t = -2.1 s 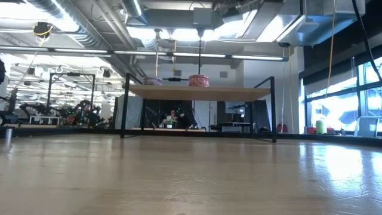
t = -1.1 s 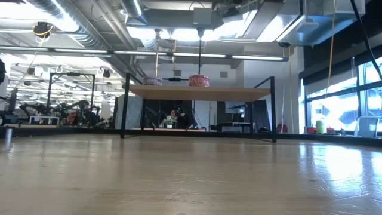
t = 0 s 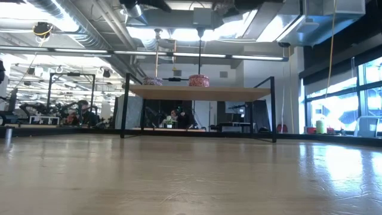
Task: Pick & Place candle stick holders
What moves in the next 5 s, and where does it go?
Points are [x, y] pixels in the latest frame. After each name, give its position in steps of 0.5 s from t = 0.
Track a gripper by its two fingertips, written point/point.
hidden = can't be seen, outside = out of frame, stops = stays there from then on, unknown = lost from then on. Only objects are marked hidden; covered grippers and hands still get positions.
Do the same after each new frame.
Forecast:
gold candlestick holder: [247, 1] [261, 11] [247, 35] [234, 48] [237, 57] [238, 60] stops
robot's left gripper: [171, 11]/outside [174, 33]/[186, 26] [175, 17]/[186, 10] [179, 11]/[190, 2] [176, 10]/[187, 2] [174, 12]/[185, 4] [175, 13]/[185, 5] [174, 15]/[185, 8] stops
robot's right gripper: outside outside [242, 31]/[242, 31] [228, 51]/[228, 51] [233, 64]/[234, 64] [235, 67]/[235, 67] [237, 68]/[238, 68] [235, 70]/[236, 70] stops

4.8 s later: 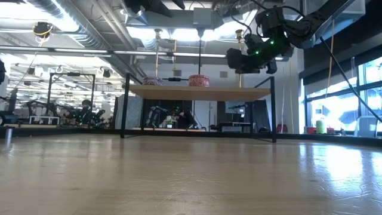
robot's left gripper: [174, 16]/[184, 9] [174, 16]/[184, 9] [174, 16]/[185, 8] [174, 16]/[185, 8] [175, 16]/[185, 8] [175, 16]/[185, 8] [175, 17]/[186, 8] [175, 17]/[186, 9] [175, 17]/[186, 8] [177, 15]/[187, 6] [182, 1]/outside
robot's right gripper: [235, 73]/[238, 73] [234, 72]/[237, 72] [235, 72]/[238, 73] [234, 72]/[237, 72] [235, 72]/[238, 72] [237, 74]/[240, 74] [237, 73]/[240, 73] [236, 73]/[240, 73] [232, 72]/[241, 73] [241, 66]/[251, 66] [251, 39]/[258, 46]

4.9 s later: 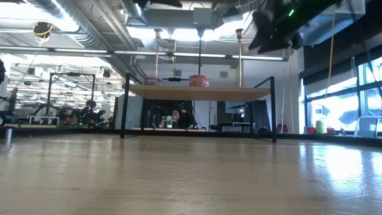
robot's left gripper: [183, 5]/outside outside outside outside outside outside outside outside outside outside outside
robot's right gripper: [249, 51]/[258, 54] outside/[268, 9] outside outside outside outside outside outside outside outside outside

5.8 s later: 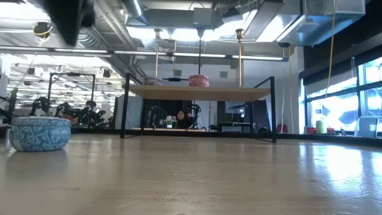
blue patterned round tin: [40, 134] [40, 134] [40, 134] [40, 134] [40, 134] [40, 134] [40, 134] [40, 134] [39, 134] [37, 135] [48, 123]
robot's left gripper: [67, 48]/[67, 48] [79, 15]/[79, 15] [49, 50]/[48, 49] [56, 81]/[32, 75] [58, 80]/[36, 71] [60, 80]/[51, 71] [46, 105]/[19, 100] [61, 109]/[39, 111] [56, 118]/[34, 119] [57, 125]/[35, 127] [45, 146]/[16, 153]

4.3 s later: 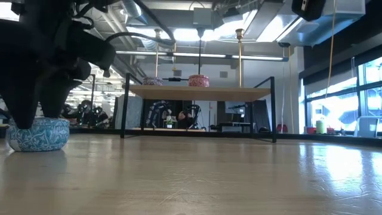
blue patterned round tin: [38, 134] [35, 135] [68, 105] [100, 75] [139, 46] [188, 16] [201, 12] [202, 12] [212, 20] [215, 18] [217, 16]
robot's left gripper: [50, 124]/[26, 127] [50, 138]/[25, 144] [44, 147]/[15, 153] [62, 128]/[39, 129] [158, 46]/[160, 31] [194, 27]/[202, 5] [203, 28]/[213, 6] [206, 27]/[215, 5] [216, 38]/[224, 20] [218, 32]/[227, 15] [220, 31]/[230, 12]
robot's right gripper: outside outside outside outside outside/[269, 6] outside/[253, 17] outside/[233, 20] outside/[222, 21] outside/[225, 26] stops

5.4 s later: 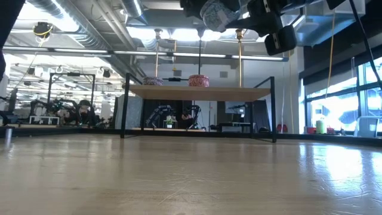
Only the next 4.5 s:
blue patterned round tin: [220, 14] [221, 13] hidden hidden hidden hidden hidden hidden [242, 6] [244, 8]
robot's left gripper: [225, 28]/[235, 9] [210, 26]/outside [169, 16]/[182, 0] [149, 5]/outside outside outside outside [242, 6]/outside [240, 18]/outside [240, 16]/[239, 0]
robot's right gripper: [218, 2]/[225, 26] [220, 6]/[227, 29] outside outside outside outside outside outside/[254, 5] [246, 4]/[248, 20] [246, 5]/[248, 21]

